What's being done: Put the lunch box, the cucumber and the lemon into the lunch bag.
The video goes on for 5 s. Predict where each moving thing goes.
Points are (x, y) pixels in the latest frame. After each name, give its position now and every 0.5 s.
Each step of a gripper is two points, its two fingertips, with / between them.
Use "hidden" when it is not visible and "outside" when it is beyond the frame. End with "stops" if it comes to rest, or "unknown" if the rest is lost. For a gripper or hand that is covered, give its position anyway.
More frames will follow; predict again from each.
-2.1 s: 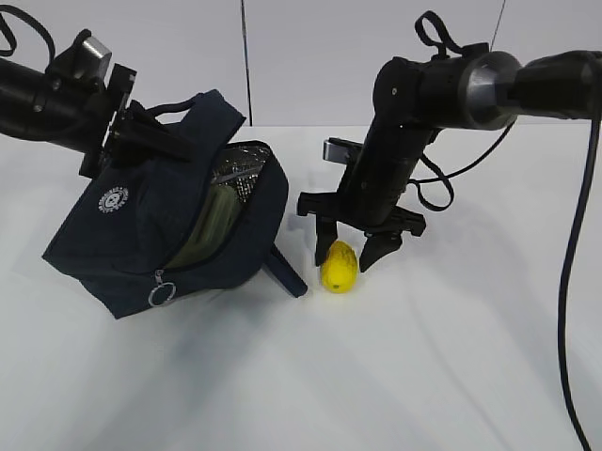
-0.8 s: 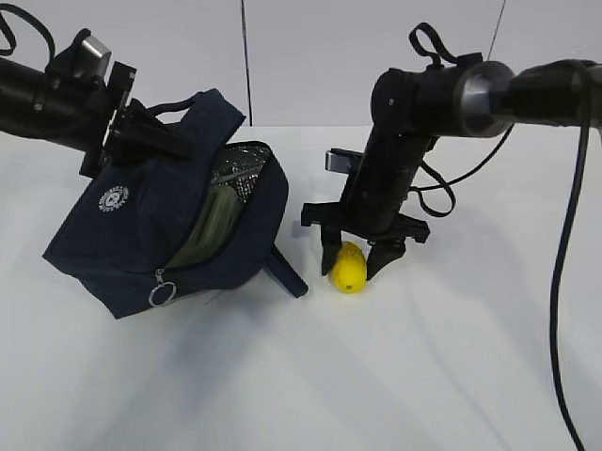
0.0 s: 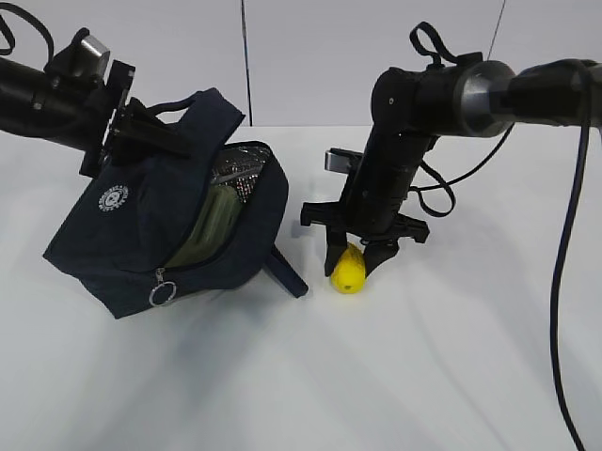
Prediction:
yellow lemon: (348, 268) (316, 222) (264, 187) hidden hidden hidden hidden hidden hidden hidden hidden
robot's left gripper: (190, 154)/(190, 154) (192, 148)/(192, 148) (194, 144)/(194, 144) (194, 142)/(194, 142) (193, 141)/(193, 141) (192, 145)/(192, 145) stops
robot's right gripper: (332, 269)/(358, 273) (303, 236)/(329, 240) (255, 177)/(279, 187) (205, 175)/(229, 189) (193, 167)/(229, 188) (210, 192)/(247, 207) (272, 193)/(312, 196) (266, 208)/(305, 213) (258, 211)/(293, 218) (257, 221)/(289, 228) (271, 227)/(282, 229)

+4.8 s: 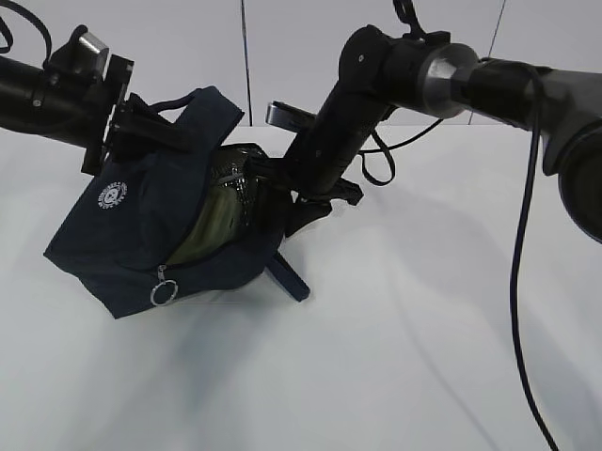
navy lunch bag: (172, 213) (171, 214) (225, 195) (281, 181) (314, 191) (315, 201) stops
green lunch box: (199, 223) (202, 222) (246, 201) (294, 186) (325, 191) (326, 195) hidden hidden hidden hidden hidden
robot's left gripper: (191, 149)/(191, 149) (188, 158)/(188, 158) (200, 161)/(200, 161) (269, 125)/(269, 125) (289, 154)/(289, 154) (289, 161)/(289, 158) (290, 135)/(294, 121) (282, 138)/(287, 121) (263, 144)/(268, 127) (254, 151)/(259, 135) (228, 140)/(237, 127)
robot's right gripper: (265, 226)/(285, 230) (278, 231)/(278, 231) (302, 185)/(302, 185) (352, 127)/(353, 127) (375, 128)/(375, 128) (365, 148)/(365, 148) (336, 145)/(366, 140) (336, 136)/(370, 131) (319, 111)/(354, 108) (351, 49)/(389, 43) (380, 62)/(421, 55)

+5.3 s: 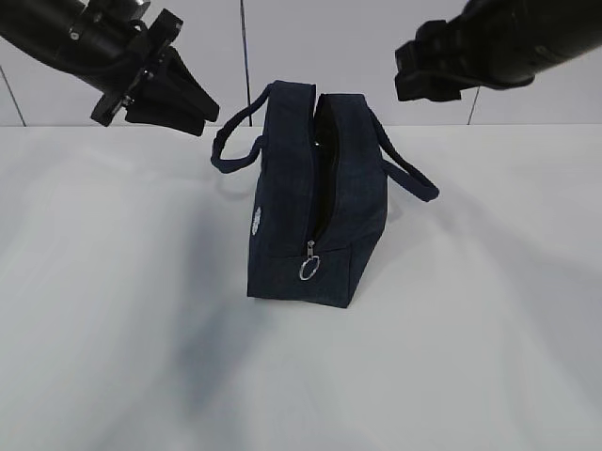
robot's left gripper: (206, 128)/(217, 117) (181, 112)/(193, 102) (133, 78)/(148, 69) (150, 74)/(166, 66) stops
robot's right gripper: (400, 88)/(441, 79) (406, 153)/(445, 141) (388, 209)/(419, 195) (366, 269)/(395, 250) (349, 288)/(376, 269) (314, 279)/(339, 260) (321, 293)/(346, 278) (310, 307)/(335, 291) (299, 299)/(323, 284) (299, 288)/(323, 275) (301, 287)/(325, 275)

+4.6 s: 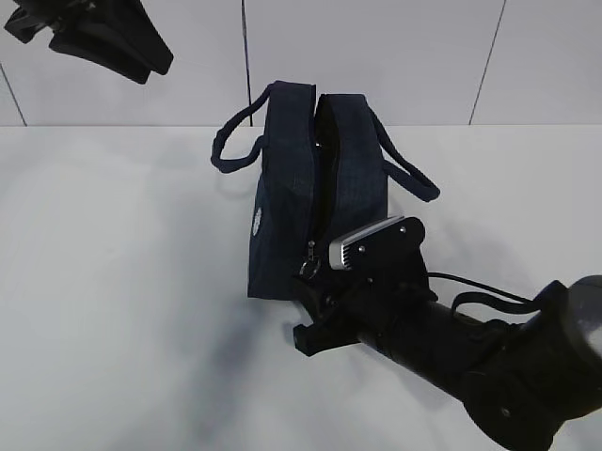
robot's right gripper: (299, 286)/(323, 273) (302, 287)/(327, 275) (293, 284)/(317, 271) (283, 279)/(307, 265) (285, 274)/(304, 263) (292, 280)/(307, 271) (295, 277)/(310, 270) (303, 276)/(303, 276) (310, 275)/(310, 275) (309, 241)/(309, 241) (312, 227)/(312, 227)

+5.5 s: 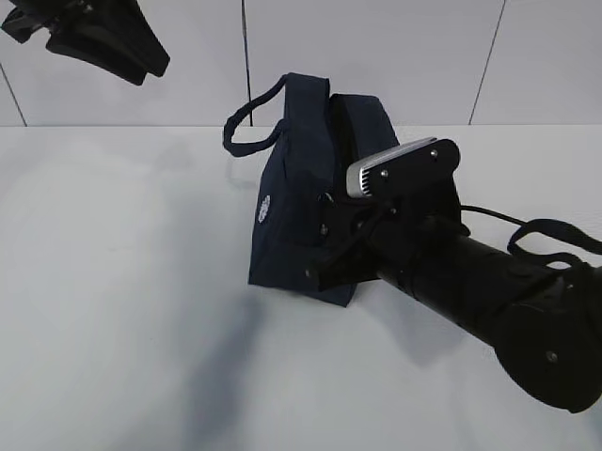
robot's left gripper: (146, 76)/(162, 69) (157, 89)/(173, 85) (166, 143)/(182, 144) (164, 206)/(179, 209) (197, 239)/(209, 244) (230, 239)/(240, 247) (265, 236)/(277, 247) (282, 229)/(296, 242) (291, 237)/(291, 237) (291, 238)/(291, 238) (288, 247)/(288, 247)
robot's right gripper: (327, 213)/(327, 213) (330, 191)/(330, 191) (331, 182)/(331, 182) (332, 181)/(332, 181) (342, 178)/(342, 178) (349, 188)/(349, 188) (331, 171)/(331, 171) (331, 171)/(331, 171) (325, 156)/(325, 156) (318, 121)/(318, 121) (314, 102)/(314, 102)

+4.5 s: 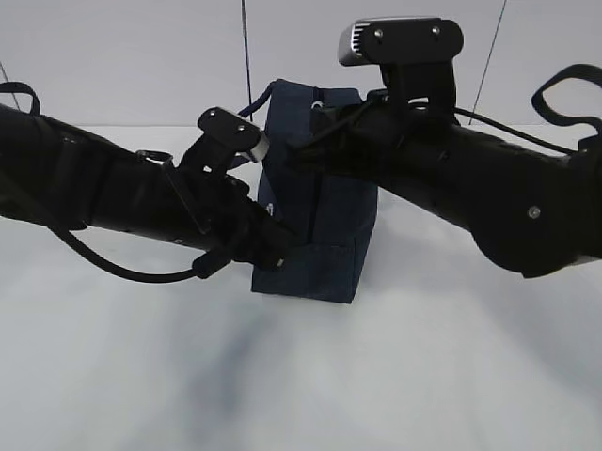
robot's left gripper: (291, 238)/(291, 238) (288, 247)/(288, 247) (288, 247)/(288, 247) (288, 247)/(288, 247) (288, 247)/(288, 247) (289, 247)/(289, 247) (289, 247)/(289, 247) (294, 251)/(295, 252) (281, 223)/(298, 230) (252, 187)/(279, 181) (232, 147)/(256, 132)
robot's right gripper: (318, 122)/(318, 122) (315, 103)/(315, 103) (307, 87)/(307, 87) (316, 78)/(316, 78) (295, 77)/(295, 77) (300, 58)/(300, 58) (294, 58)/(294, 58) (292, 64)/(292, 64) stops

